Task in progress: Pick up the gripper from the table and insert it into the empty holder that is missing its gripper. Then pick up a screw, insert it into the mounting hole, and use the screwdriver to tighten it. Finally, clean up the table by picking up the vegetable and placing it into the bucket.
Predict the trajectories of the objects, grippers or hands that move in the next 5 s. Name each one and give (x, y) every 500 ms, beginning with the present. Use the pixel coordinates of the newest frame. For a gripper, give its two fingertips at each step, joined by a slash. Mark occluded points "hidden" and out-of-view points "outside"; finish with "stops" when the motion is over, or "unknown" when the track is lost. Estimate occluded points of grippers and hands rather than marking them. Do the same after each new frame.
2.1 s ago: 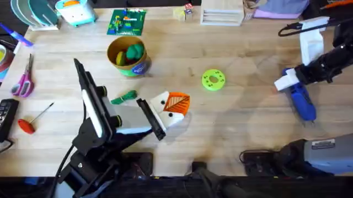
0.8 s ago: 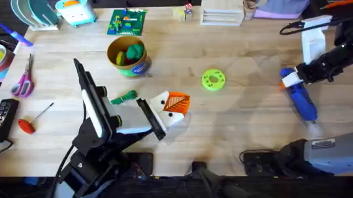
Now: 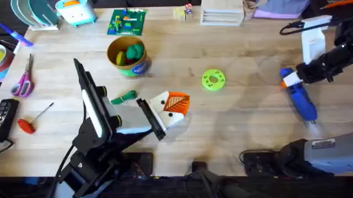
blue electric screwdriver: (299, 95) (312, 74) (300, 49) (253, 31) (209, 28) (167, 37) (153, 47) (151, 50) stops
robot's right gripper: (287, 85)/(292, 84) (303, 65)/(309, 64) (329, 30)/(335, 29) outside outside (148, 23)/(149, 15) (137, 41)/(138, 34) (135, 45)/(135, 39) (135, 46)/(136, 41) (133, 45)/(134, 40) (134, 48)/(135, 43)

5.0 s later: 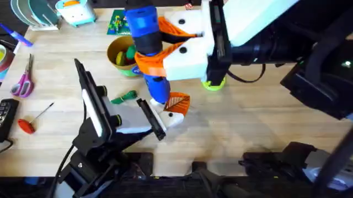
blue electric screwdriver: (149, 51) (200, 14) (236, 26) (245, 48) (247, 52) stops
robot's left gripper: (189, 98)/(189, 98) (189, 97)/(189, 97) (189, 97)/(189, 97) (189, 97)/(189, 97) (189, 97)/(189, 97) (184, 90)/(194, 104) (179, 85)/(199, 110) (158, 80)/(183, 96) (90, 64)/(134, 77) (96, 72)/(131, 101) (104, 91)/(131, 116)
robot's right gripper: (134, 48)/(135, 43) outside (229, 12)/(231, 10) (235, 45)/(236, 43) (231, 59)/(238, 36) (226, 55)/(239, 33) (235, 23)/(265, 6) (225, 22)/(255, 6) (223, 23)/(252, 6) (223, 24)/(252, 8) (223, 28)/(251, 12)

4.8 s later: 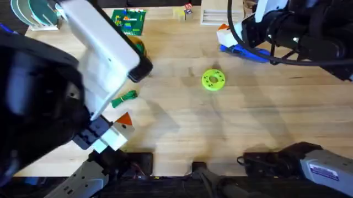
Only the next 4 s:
green toy vegetable bunch: (125, 98) (125, 98) (125, 98) (125, 98) (124, 100) (122, 73) (122, 14) (124, 52) (125, 57)
robot's left gripper: (97, 84)/(126, 112) (112, 91)/(136, 114) (103, 81)/(128, 97) (110, 88)/(131, 102) (120, 96)/(128, 102) (124, 98)/(124, 98) (122, 20)/(122, 20) (122, 42)/(122, 42) (105, 41)/(133, 45)
robot's right gripper: (223, 27)/(252, 11) (223, 30)/(251, 14) (223, 32)/(251, 16) (223, 32)/(251, 17) (223, 32)/(251, 17) (223, 33)/(251, 17) (223, 33)/(251, 17) (223, 35)/(251, 19) (222, 36)/(250, 21)

